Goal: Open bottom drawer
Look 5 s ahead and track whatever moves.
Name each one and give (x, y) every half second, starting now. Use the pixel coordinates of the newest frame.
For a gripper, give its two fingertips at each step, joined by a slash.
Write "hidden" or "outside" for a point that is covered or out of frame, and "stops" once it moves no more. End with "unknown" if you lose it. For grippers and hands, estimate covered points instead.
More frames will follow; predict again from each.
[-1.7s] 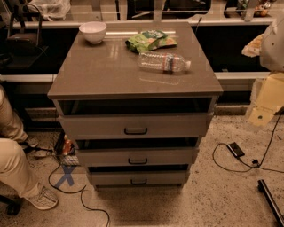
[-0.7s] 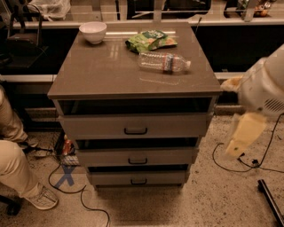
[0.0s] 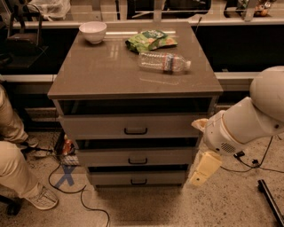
robot gripper with yellow fingers: (192, 124)/(192, 185) (191, 129)/(187, 189) (186, 140)/(180, 195) (180, 154)/(172, 202) (177, 164)/(169, 208) (174, 170)/(169, 212) (168, 170)/(169, 211) (163, 172)/(168, 211) (161, 172)/(167, 211) (159, 170)/(167, 209) (157, 168)/(166, 206)

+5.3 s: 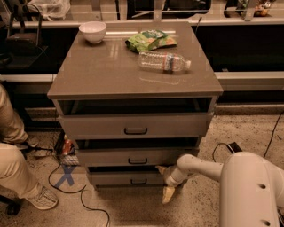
grey drawer with black handle: (138, 176) (138, 176) (138, 176) (138, 179) (138, 182) stops
robot gripper with yellow fingers: (156, 167)/(164, 204) (156, 166)/(161, 201) (157, 168)/(159, 198) (161, 172)/(161, 190) (162, 176)/(163, 188) (162, 176)/(163, 188) (162, 176)/(163, 188) (163, 176)/(164, 195) (165, 169)/(165, 204) (165, 171)/(167, 206) (169, 176)/(170, 208)

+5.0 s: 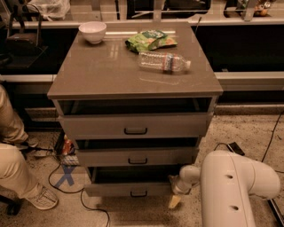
grey drawer with black handle: (138, 184) (138, 186) (138, 188) (138, 190) (138, 191) (138, 191) (138, 191) (138, 192) (138, 194) (138, 197) (138, 200)
robot gripper with yellow fingers: (169, 176)/(170, 208) (172, 184)/(171, 203) (173, 189)/(172, 203) (173, 192)/(173, 206) (173, 195)/(173, 209) (174, 195)/(174, 212) (174, 196)/(174, 216) (176, 196)/(178, 221) (178, 196)/(182, 225) (176, 206)/(180, 225) (177, 215)/(181, 225)

